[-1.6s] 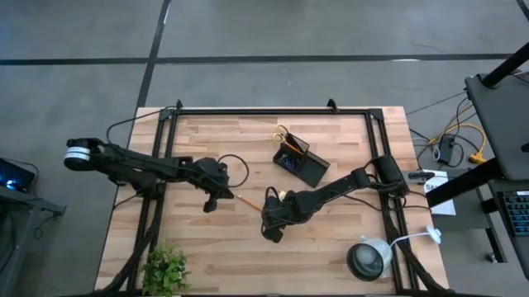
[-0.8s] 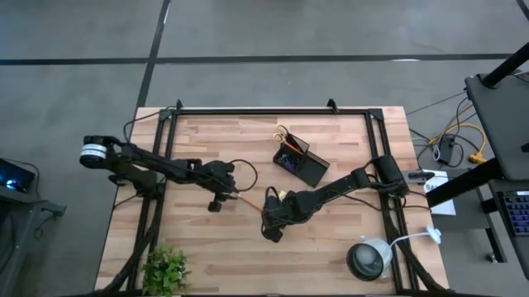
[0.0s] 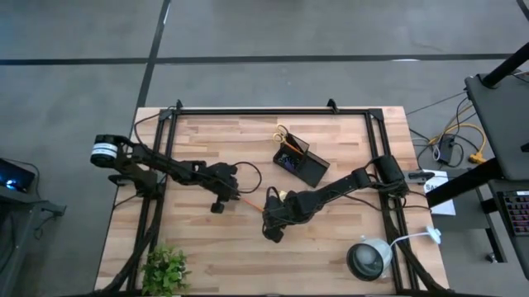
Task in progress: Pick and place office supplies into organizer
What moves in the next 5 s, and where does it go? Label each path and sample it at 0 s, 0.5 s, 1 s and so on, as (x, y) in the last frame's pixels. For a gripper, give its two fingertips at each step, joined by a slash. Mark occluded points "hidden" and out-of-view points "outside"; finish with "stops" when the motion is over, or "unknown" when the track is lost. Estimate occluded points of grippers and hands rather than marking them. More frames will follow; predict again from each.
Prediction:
orange pencil: (252, 205) (255, 195) (259, 176) (270, 149) (288, 144) hidden hidden (292, 146) stops
robot's left gripper: (242, 196)/(241, 199) (242, 195)/(242, 196) (233, 168)/(233, 168) (256, 124)/(256, 124) (268, 120)/(268, 121) (279, 132)/(277, 133) (290, 128)/(287, 132) (265, 174)/(263, 180) (243, 193)/(243, 199) (238, 191)/(238, 197) (237, 191)/(236, 197)
robot's right gripper: (276, 219)/(276, 219) (276, 220)/(276, 220) (301, 226)/(301, 226) (310, 222)/(310, 222) (311, 219)/(311, 219) (312, 222)/(312, 222) (313, 223)/(313, 223) (310, 216)/(310, 216) (300, 202)/(300, 198) (294, 207)/(291, 198) (296, 201)/(294, 192)

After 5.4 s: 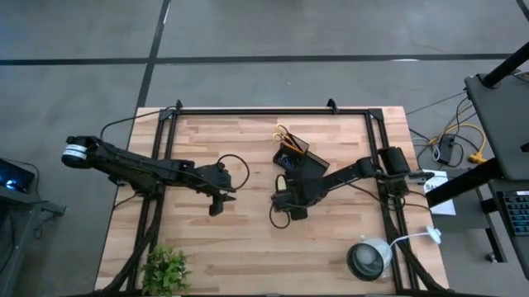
orange pencil: (292, 147) (294, 143) (298, 137) (298, 137) (298, 137) (298, 137) (298, 136) (298, 139) (299, 144) stops
yellow sticky note pad: (287, 184) (284, 177) (286, 165) (302, 156) hidden hidden hidden hidden hidden (304, 181) (304, 181)
black desk organizer: (301, 162) (302, 158) (304, 152) (304, 152) (304, 152) (305, 151) (305, 151) (304, 155) (302, 161) (301, 167) (301, 167)
yellow-handled scissors: (284, 138) (286, 133) (289, 126) (289, 126) (289, 126) (289, 126) (289, 125) (292, 128) (295, 132) (298, 135) (298, 135)
robot's left gripper: (236, 192)/(236, 197) (238, 191)/(238, 197) (238, 191)/(238, 197) (238, 191)/(238, 197) (238, 191)/(238, 197) (237, 190)/(237, 196) (237, 190)/(237, 196) (237, 190)/(237, 196) (241, 186)/(241, 192) (244, 171)/(244, 176) (214, 161)/(214, 162)
robot's right gripper: (291, 195)/(290, 188) (291, 184)/(291, 184) (281, 170)/(281, 170) (309, 165)/(309, 165) (320, 163)/(320, 163) (323, 163)/(323, 163) (314, 169)/(316, 166) (298, 187)/(301, 179) (301, 195)/(306, 187) (306, 215)/(313, 213) (287, 180)/(287, 179)

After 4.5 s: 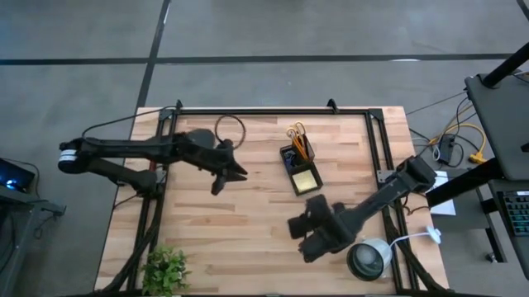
robot's left gripper: (244, 171)/(244, 176) (214, 161)/(214, 162) (197, 156)/(197, 156) (186, 153)/(186, 154) (198, 161)/(198, 161) (193, 159)/(193, 160) (197, 165)/(196, 165) (196, 166)/(196, 166) (197, 165)/(197, 165) (200, 167)/(200, 168) (201, 168)/(201, 168)
robot's right gripper: (306, 215)/(313, 213) (287, 180)/(287, 179) (311, 144)/(311, 144) (315, 145)/(315, 145) (298, 147)/(298, 147) (312, 151)/(312, 151) (318, 163)/(318, 163) (336, 181)/(336, 181) (334, 183)/(334, 183) (332, 180)/(332, 180) (335, 177)/(335, 177)

